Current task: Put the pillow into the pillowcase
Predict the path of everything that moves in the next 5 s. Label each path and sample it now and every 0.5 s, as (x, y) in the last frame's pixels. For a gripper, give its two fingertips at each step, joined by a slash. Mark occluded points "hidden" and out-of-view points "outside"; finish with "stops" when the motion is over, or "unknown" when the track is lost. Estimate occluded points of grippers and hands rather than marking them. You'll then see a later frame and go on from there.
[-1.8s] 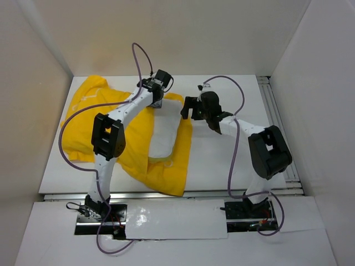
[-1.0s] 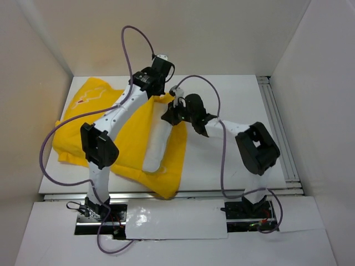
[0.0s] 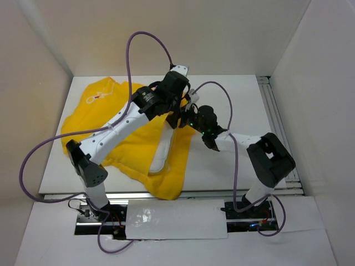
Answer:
yellow pillowcase: (130, 132) (131, 135) (131, 135) (131, 134) (132, 127) (133, 127) (139, 126) (152, 122) (165, 119) (158, 119) (147, 120)
white pillow with green band: (129, 127) (130, 130) (130, 130) (131, 129) (132, 121) (132, 121) (138, 119) (150, 114) (162, 109) (154, 112) (144, 115)
robot's left gripper: (172, 101)/(175, 102) (159, 108)/(178, 112) (158, 140)/(175, 148) (162, 140)/(162, 140) (160, 125)/(160, 125) (160, 126)/(160, 126) (157, 122)/(157, 122) (159, 126)/(159, 126) (159, 116)/(159, 116) (158, 120)/(158, 120) (142, 135)/(142, 135)
robot's right gripper: (163, 117)/(172, 112) (187, 133)/(202, 129) (197, 141)/(214, 139) (195, 147)/(208, 145) (173, 139)/(184, 137) (168, 134)/(179, 133) (175, 132)/(175, 132) (196, 133)/(196, 133) (215, 132)/(215, 132) (213, 135)/(213, 135) (204, 130)/(204, 130)

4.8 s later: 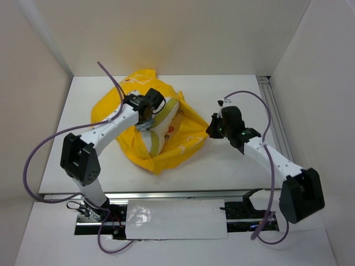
yellow pillowcase: (150, 120) (142, 120) (133, 121) (133, 121) (133, 120) (133, 120) (133, 120) (151, 116) (161, 114) (165, 116) (169, 121)
white pillow with green band: (146, 115) (141, 116) (136, 118) (135, 117) (135, 117) (134, 117) (134, 117) (151, 111) (162, 107) (165, 109) (167, 114)
robot's left gripper: (142, 128)/(142, 128) (159, 132)/(159, 132) (159, 130)/(159, 130) (160, 128)/(160, 128) (161, 129)/(161, 129) (160, 128)/(160, 128) (159, 126)/(159, 126) (158, 115)/(158, 115) (161, 115)/(161, 115) (169, 118)/(169, 118) (168, 117)/(183, 117)
robot's right gripper: (208, 131)/(208, 131) (201, 130)/(201, 130) (189, 125)/(198, 122) (177, 136)/(184, 127) (172, 134)/(180, 124) (172, 134)/(179, 126) (173, 128)/(173, 128) (189, 118)/(189, 118) (199, 121)/(199, 121) (197, 116)/(197, 116) (196, 111)/(196, 111)

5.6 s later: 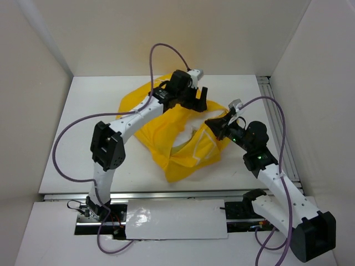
yellow pillowcase: (174, 126) (173, 124) (163, 122) (153, 123) (154, 122) (155, 121) (157, 119) (159, 117) stops
white pillow with green band: (170, 120) (169, 118) (160, 118) (150, 121) (151, 120) (151, 119) (152, 117) (154, 115) (154, 115) hidden hidden
robot's left gripper: (191, 102)/(206, 108) (203, 122)/(203, 122) (189, 118)/(189, 118) (162, 111)/(174, 111) (156, 140)/(169, 141) (160, 142)/(170, 143) (165, 135)/(175, 135) (169, 131)/(179, 129) (168, 132)/(178, 130) (169, 132)/(179, 130) (172, 131)/(181, 128)
robot's right gripper: (206, 120)/(206, 120) (212, 117)/(212, 117) (211, 111)/(211, 111) (198, 117)/(207, 112) (178, 149)/(188, 143) (181, 151)/(185, 151) (182, 139)/(182, 139) (177, 113)/(178, 113) (186, 129)/(202, 130) (192, 125)/(192, 125) (189, 110)/(190, 110)

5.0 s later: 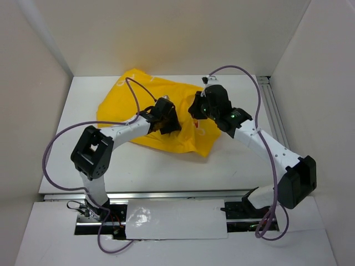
yellow pillowcase: (159, 114) (163, 119) (164, 119) (161, 119) (162, 123) (170, 131) (176, 134) stops
robot's left gripper: (172, 131)/(181, 128) (122, 105)/(138, 96) (99, 123)/(113, 111) (98, 123)/(112, 112) (98, 124)/(112, 113) (96, 122)/(109, 110) (123, 118)/(123, 118) (128, 145)/(132, 144) (97, 127)/(111, 115) (99, 114)/(109, 102) (119, 115)/(119, 115)
robot's right gripper: (189, 110)/(190, 110) (181, 106)/(200, 104) (186, 112)/(203, 110) (181, 108)/(182, 108) (183, 95)/(183, 95) (212, 128)/(229, 130) (211, 130)/(229, 133) (202, 120)/(219, 121) (219, 95)/(237, 98) (217, 92)/(232, 95) (212, 87)/(227, 91)

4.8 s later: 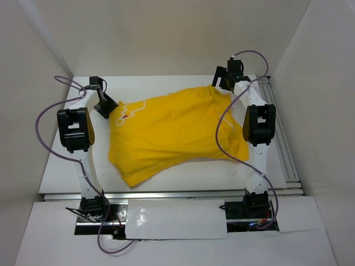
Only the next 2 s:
yellow pillowcase: (176, 133) (175, 135) (164, 80) (162, 109) (183, 166)
robot's left gripper: (112, 118)/(118, 112) (117, 115)/(117, 115) (92, 51)/(92, 51) (94, 100)/(95, 99) (92, 139)/(107, 126)
robot's right gripper: (214, 85)/(229, 89) (212, 97)/(212, 97) (237, 38)/(237, 38) (242, 68)/(243, 69) (244, 110)/(259, 120)

